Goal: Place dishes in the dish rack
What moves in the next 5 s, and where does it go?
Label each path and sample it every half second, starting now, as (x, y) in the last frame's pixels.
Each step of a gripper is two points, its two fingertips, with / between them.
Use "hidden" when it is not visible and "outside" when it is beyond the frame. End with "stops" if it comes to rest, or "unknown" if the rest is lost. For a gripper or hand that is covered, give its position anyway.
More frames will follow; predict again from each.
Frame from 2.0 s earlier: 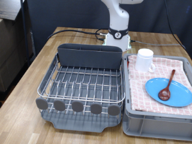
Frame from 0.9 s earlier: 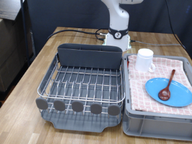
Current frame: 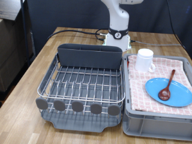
gripper: outside (161, 10)/(184, 12) (161, 19)/(184, 22) (163, 33)/(186, 37) (167, 49)/(189, 54) (168, 62)/(190, 68) (169, 71)/(190, 77) (167, 76)/(188, 82) (163, 79)/(184, 85) (161, 81)/(181, 86) (165, 83)/(174, 85)

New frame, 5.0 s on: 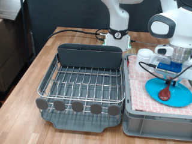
brown wooden spoon: (168, 87) (170, 85) (174, 76) (173, 61) (159, 52) (145, 42) (135, 33) (129, 29) (123, 25) (118, 29) (113, 31)
gripper: (165, 83)/(174, 85) (170, 83)/(172, 84) (173, 75)/(175, 76) (174, 59)/(177, 59) (165, 54)/(167, 55) (149, 42)/(150, 43) (140, 37)/(141, 38) (133, 31)/(134, 32) (127, 27)/(127, 27) (121, 31)/(121, 32) (120, 31)/(120, 31)

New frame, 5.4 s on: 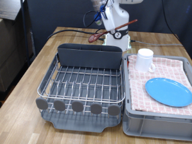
brown wooden spoon: (110, 32) (105, 37) (101, 41) (97, 51) (96, 53) stops
gripper: (113, 32)/(113, 32) (108, 37)/(108, 37) (104, 41)/(105, 42) (99, 44)/(99, 46) (98, 41)/(97, 49) (103, 34)/(103, 42) (114, 29)/(122, 37) (118, 30)/(130, 36) (134, 30)/(150, 37) (146, 34)/(164, 42) (148, 48)/(167, 53)

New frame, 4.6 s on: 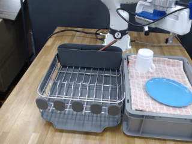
blue oval plate: (169, 92) (169, 92) (169, 92) (169, 92) (169, 92) (169, 92) (169, 92) (169, 92) (172, 94) (176, 95) (175, 95)
gripper: (147, 36)/(165, 43) (148, 51)/(167, 56) (146, 65)/(165, 69) (146, 66)/(165, 69) (147, 70)/(165, 72) (146, 75)/(164, 78) (146, 78)/(164, 81) (148, 80)/(166, 82) (151, 81)/(163, 83) (157, 82)/(158, 82) (157, 82)/(157, 82)

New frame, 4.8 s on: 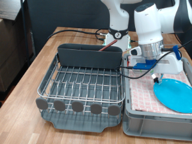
blue oval plate: (176, 96) (174, 95) (171, 92) (166, 85) (166, 74) (170, 69) (156, 63) (131, 55) (116, 51) (88, 42) (69, 34)
gripper: (157, 82)/(158, 82) (156, 81)/(156, 81) (152, 76)/(152, 76) (149, 67)/(149, 68) (151, 55)/(151, 56) (157, 50)/(158, 50) (145, 45)/(146, 45) (115, 31)/(116, 32) (106, 29)/(106, 29) (79, 19)/(80, 19) (58, 8)/(58, 9)

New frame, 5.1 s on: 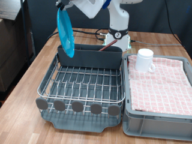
blue oval plate: (66, 32) (59, 31) (53, 37) (53, 46) (53, 54) (52, 59) (53, 61) (56, 64) (58, 67) (60, 69) (61, 71)
gripper: (58, 8)/(58, 9) (53, 6)/(54, 6) (48, 12)/(48, 13) (48, 23)/(48, 23) (48, 33)/(49, 33) (47, 37)/(47, 37) (47, 40)/(48, 40) (50, 43)/(50, 43) (53, 46)/(53, 47) (55, 49)/(56, 49) (57, 50)/(57, 51)

